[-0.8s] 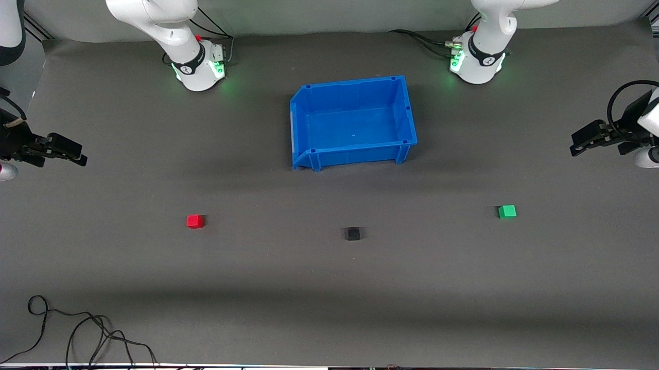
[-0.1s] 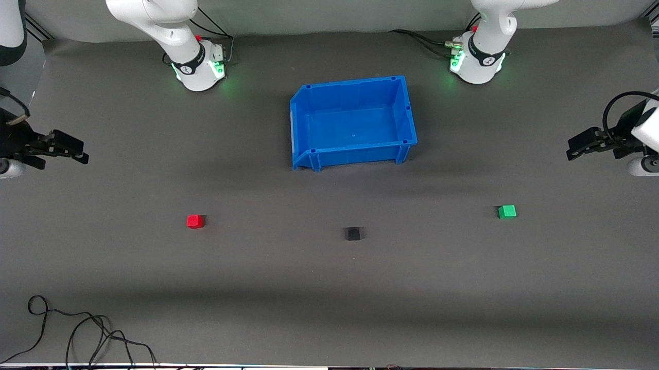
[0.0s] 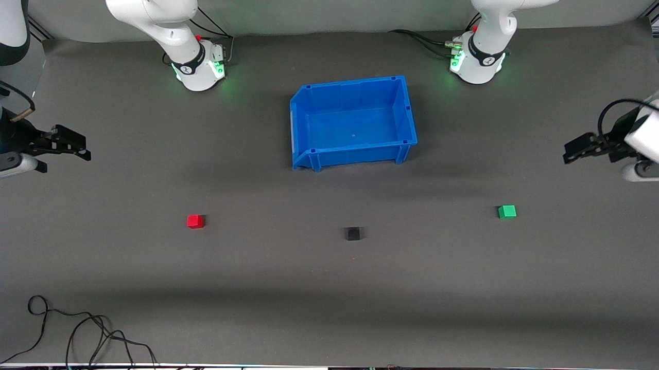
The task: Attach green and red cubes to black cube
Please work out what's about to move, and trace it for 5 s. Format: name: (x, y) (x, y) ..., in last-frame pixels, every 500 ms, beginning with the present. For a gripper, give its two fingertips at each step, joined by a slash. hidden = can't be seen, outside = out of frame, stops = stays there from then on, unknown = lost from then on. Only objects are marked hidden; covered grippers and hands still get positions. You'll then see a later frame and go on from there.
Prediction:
red cube: (195, 221) (195, 221) (195, 221) (195, 221) (195, 221) (195, 221) (195, 221) (195, 221) (196, 224) (235, 235) (288, 234)
green cube: (507, 212) (507, 212) (507, 212) (507, 212) (507, 215) (490, 216) (473, 218) (431, 226) (400, 233) (386, 236) (374, 236)
robot's left gripper: (567, 160)/(609, 158) (532, 190)/(566, 188) (504, 205)/(532, 204) (499, 212)/(520, 210) (504, 216)/(515, 215) (496, 225)/(506, 223) (475, 222)/(484, 215) (432, 235)/(437, 225) (404, 240)/(404, 229) (390, 243)/(390, 232) (378, 242)/(376, 232)
robot's right gripper: (48, 168)/(88, 158) (63, 179)/(93, 150) (72, 175)/(107, 162) (90, 170)/(117, 181) (116, 189)/(132, 214) (154, 207)/(161, 235) (180, 210)/(183, 237) (190, 215)/(192, 235) (196, 219)/(197, 231) (232, 229)/(233, 241) (296, 229)/(295, 241)

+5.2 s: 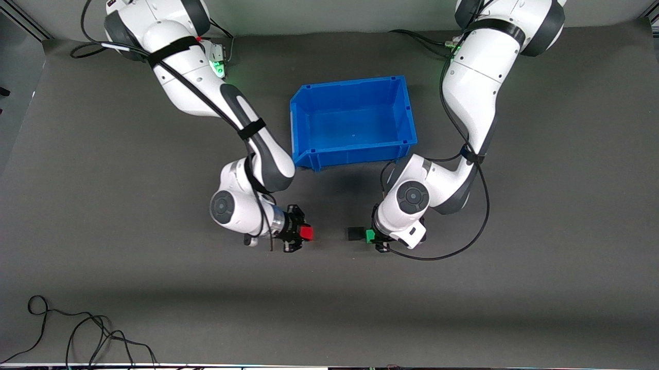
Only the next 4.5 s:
red cube: (306, 233) (324, 230) (333, 228) stops
robot's left gripper: (375, 242)/(374, 231) (369, 238)/(367, 228) (364, 237)/(363, 226) (365, 240)/(363, 223) (382, 257)/(378, 229) (451, 256)/(453, 223) (513, 244)/(528, 214) (556, 202)/(589, 186) (583, 158)/(625, 151) (559, 160)/(602, 158)
robot's right gripper: (307, 228)/(306, 240) (328, 224)/(328, 236) (337, 223)/(337, 234) (340, 221)/(340, 237) (326, 221)/(327, 249) (247, 214)/(258, 244) (152, 185)/(173, 209) (84, 156)/(112, 171) (48, 158)/(84, 161) (47, 159)/(85, 158)

